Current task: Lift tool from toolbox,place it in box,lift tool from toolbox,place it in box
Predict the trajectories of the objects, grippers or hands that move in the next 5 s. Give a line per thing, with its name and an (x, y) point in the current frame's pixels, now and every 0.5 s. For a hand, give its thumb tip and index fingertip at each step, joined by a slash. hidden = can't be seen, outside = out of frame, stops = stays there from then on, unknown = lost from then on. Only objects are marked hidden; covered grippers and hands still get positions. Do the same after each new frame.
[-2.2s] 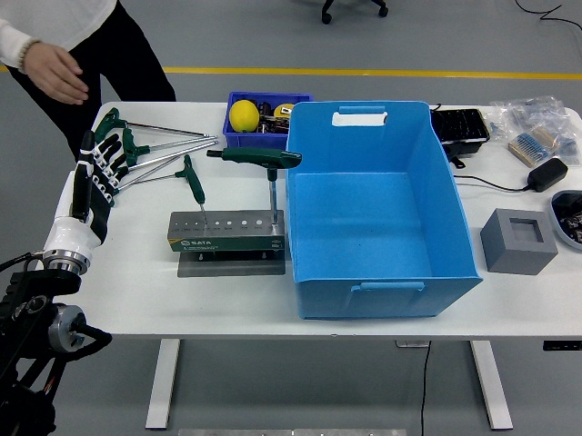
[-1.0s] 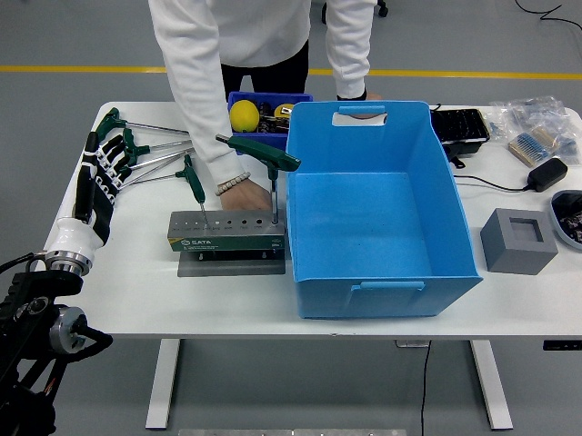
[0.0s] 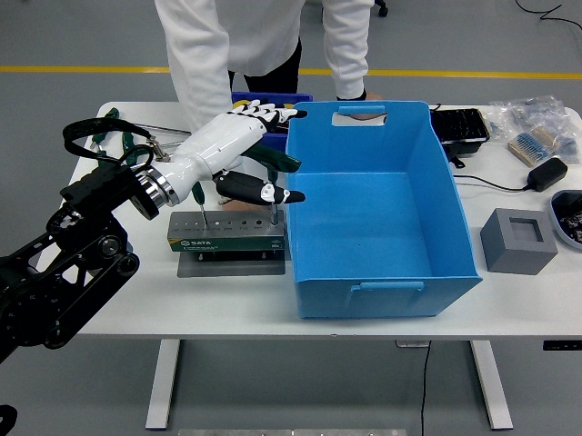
large green T-handle hex key: (268, 178) (268, 179) (268, 180) (267, 180) (266, 178) (264, 175) (262, 173) (263, 167) (264, 159) (268, 147) (282, 109)
white and black robot hand: (304, 197)/(306, 114) (296, 205)/(310, 129) (290, 203)/(289, 150) (294, 203)/(280, 154) (291, 200)/(273, 153) (289, 196)/(269, 150) (289, 192)/(267, 147) (293, 182)/(268, 139) (295, 167)/(271, 127) (290, 148)/(277, 111) (301, 106)/(287, 65)
human hand with bead bracelet on the left: (272, 216)/(263, 237) (272, 216)/(263, 237) (272, 216)/(263, 237) (272, 216)/(263, 237) (272, 216)/(263, 237) (272, 216)/(263, 237) (270, 215)/(261, 236) (268, 212)/(257, 232) (261, 208)/(246, 227) (231, 208)/(210, 222) (231, 210)/(213, 224)
human hand with black watch on the right: (347, 114)/(366, 120) (260, 13)/(258, 15) (290, 62)/(297, 67) (348, 113)/(366, 119) stops

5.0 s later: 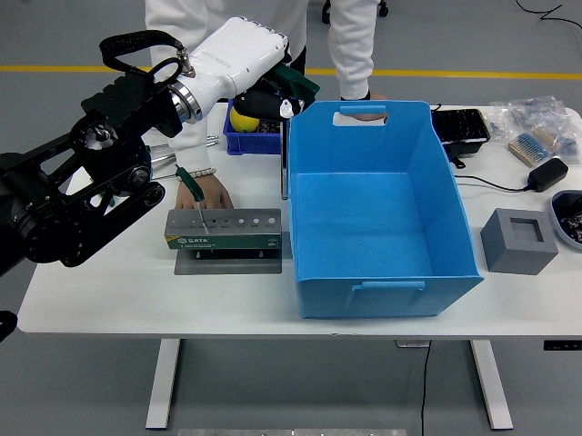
large green T-handle hex key: (282, 109) (354, 90) (369, 205) (368, 213) (379, 221) (375, 205) (360, 209) stops
white and black robot hand: (301, 106)/(287, 65) (371, 89)/(360, 38) (389, 204)/(382, 164) (390, 213)/(385, 173) (396, 237)/(397, 186) (413, 215)/(416, 157) (411, 182)/(414, 115) (317, 198)/(310, 152) (248, 222)/(232, 186) (231, 230)/(210, 198) (232, 235)/(207, 203)
human hand with black watch on the right: (348, 115)/(368, 120) (348, 115)/(368, 120) (348, 115)/(368, 120) (358, 104)/(373, 122) (358, 103)/(349, 121) (358, 102)/(352, 121) (358, 102)/(358, 122) (351, 99)/(359, 113) (317, 52)/(325, 60) (303, 45)/(309, 53) (303, 45)/(310, 54)

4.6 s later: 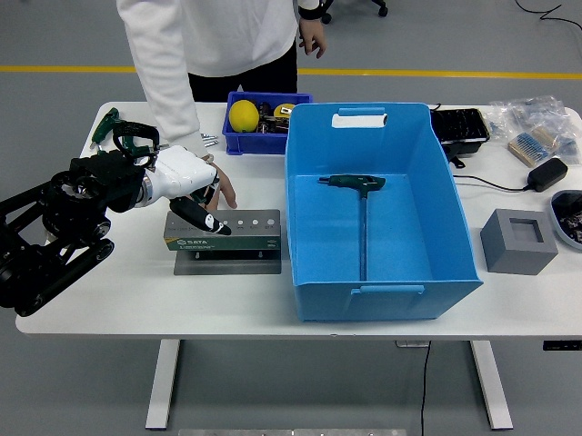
small green T-handle hex key: (195, 198) (197, 199) (194, 202) (195, 202) (196, 201) (207, 186) (222, 157) (251, 105) (311, 149) (362, 183) (380, 197)
white and black robot hand: (230, 232)/(208, 200) (232, 236)/(206, 204) (226, 241)/(197, 210) (227, 240)/(198, 209) (229, 240)/(199, 207) (233, 228)/(205, 194) (240, 193)/(215, 164) (272, 130)/(235, 111) (336, 173)/(295, 153) (386, 214)/(350, 188) (383, 237)/(378, 188)
human hand with bead bracelet on the left: (235, 207)/(212, 217) (235, 207)/(212, 217) (235, 207)/(212, 217) (232, 206)/(212, 216) (227, 200)/(213, 213) (156, 118)/(129, 132) (135, 10)/(126, 12) outside outside outside outside
human hand with black watch on the right: (301, 45)/(307, 54) (304, 45)/(311, 54) (304, 45)/(310, 53) (309, 48)/(316, 56) (316, 52)/(324, 60) (340, 72)/(346, 80) (316, 84)/(322, 89) (156, 64)/(166, 66) outside outside outside

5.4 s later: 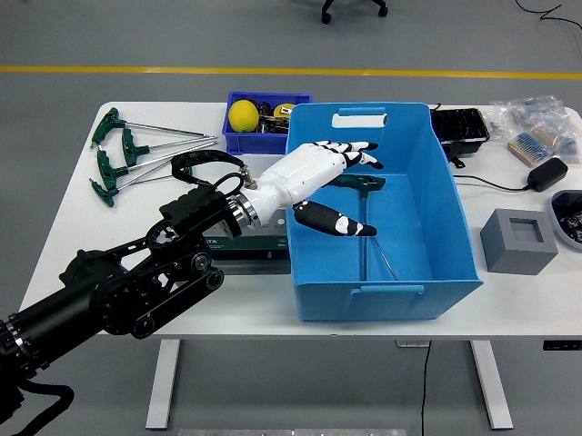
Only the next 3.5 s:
white and black robot hand: (376, 232)/(382, 166) (329, 158)/(312, 98) (174, 162)/(180, 158) (105, 158)/(119, 163) (106, 147)/(131, 149) (116, 145)/(145, 147) (117, 143)/(146, 145) (115, 140)/(145, 142)

